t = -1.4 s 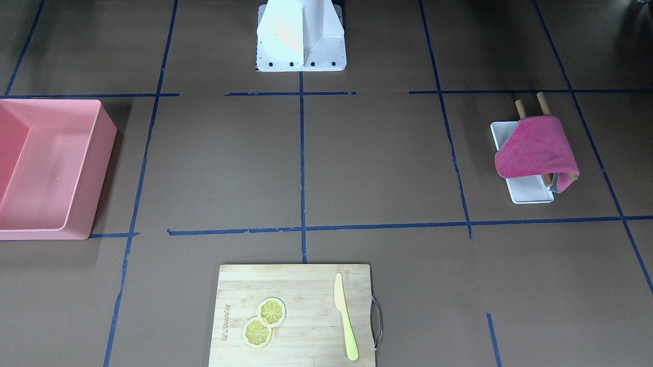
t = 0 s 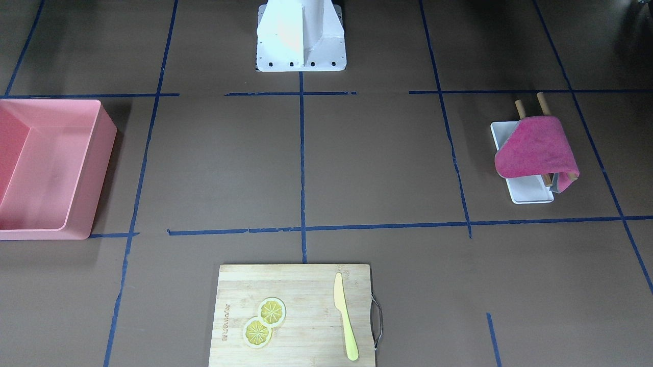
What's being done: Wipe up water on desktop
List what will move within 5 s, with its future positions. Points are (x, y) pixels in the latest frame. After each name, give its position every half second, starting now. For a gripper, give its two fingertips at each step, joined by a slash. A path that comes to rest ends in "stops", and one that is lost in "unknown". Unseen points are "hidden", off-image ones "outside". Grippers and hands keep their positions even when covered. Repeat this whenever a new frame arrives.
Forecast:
pink cloth: (537, 150) (537, 150) (537, 150) (537, 150) (539, 150) (540, 150) (514, 145) (489, 139) (463, 134) (408, 117) (373, 106)
robot's left gripper: outside outside/(645, 130) (616, 147)/(582, 144) (588, 146)/(555, 144) (574, 147)/(555, 146) (564, 147)/(563, 147) (560, 139)/(559, 139) (543, 128)/(542, 129) (487, 125)/(487, 126) (412, 104)/(411, 105) (388, 93)/(387, 94)
robot's right gripper: outside outside outside outside outside outside outside outside (38, 127)/outside (117, 110)/(83, 149) (214, 66)/(197, 108)

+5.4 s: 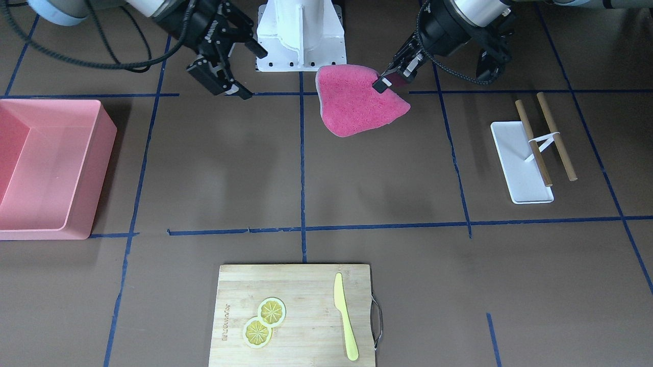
pink cloth: (358, 100) (343, 99) (329, 93) (319, 89) (312, 88) (305, 87) (282, 107) (258, 127) (238, 144) (230, 144) (234, 148)
robot's left gripper: (375, 88)/(374, 89) (360, 86)/(360, 87) (341, 78)/(340, 79) (336, 73)/(335, 74) (334, 71)/(333, 73) (339, 61)/(329, 76) (363, 59)/(343, 77) (421, 88)/(392, 93) (516, 118)/(476, 114) (641, 125)/(595, 116) outside
robot's right gripper: (266, 58)/(251, 96) (299, 56)/(284, 87) (305, 54)/(290, 84) (307, 56)/(296, 79) (304, 68)/(304, 69) (303, 69)/(303, 70) (288, 87)/(287, 88) (255, 113)/(254, 114) (229, 121)/(228, 122) (217, 121)/(216, 121) (222, 123)/(220, 123)

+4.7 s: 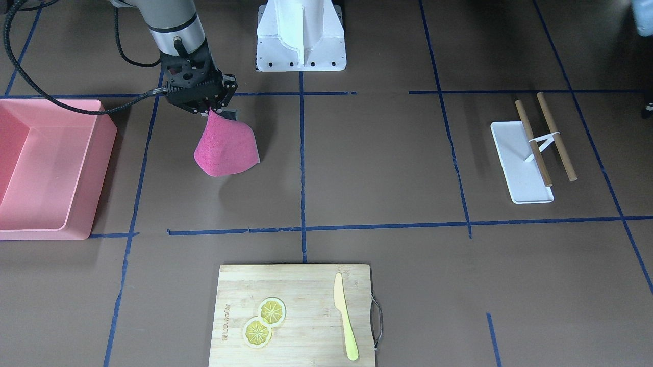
pink cloth: (227, 145) (240, 151) (253, 156) (263, 161) (263, 160) (259, 161) (250, 164) (242, 167) (230, 157) (188, 146) (109, 144)
robot's left gripper: outside/(640, 116) outside outside outside stops
robot's right gripper: (217, 122)/(216, 122) (227, 124)/(226, 124) (243, 137)/(242, 137) (296, 136)/(295, 136) (272, 138)/(271, 138) (209, 141)/(208, 141) (177, 142)/(176, 142) (237, 147)/(236, 147) (245, 133)/(244, 133) (178, 113)/(177, 113) (58, 105)/(56, 106)

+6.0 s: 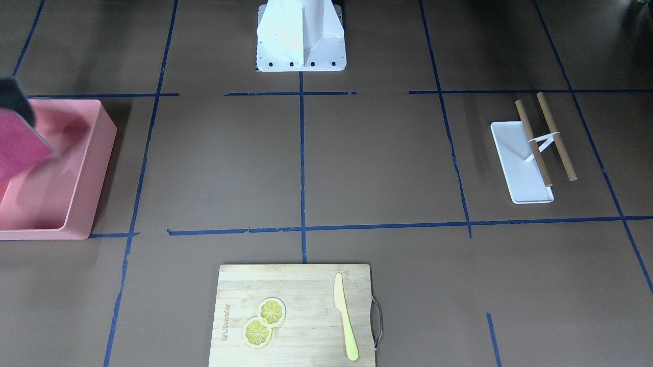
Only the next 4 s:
pink cloth: (15, 144) (30, 151) (45, 158) (53, 162) stops

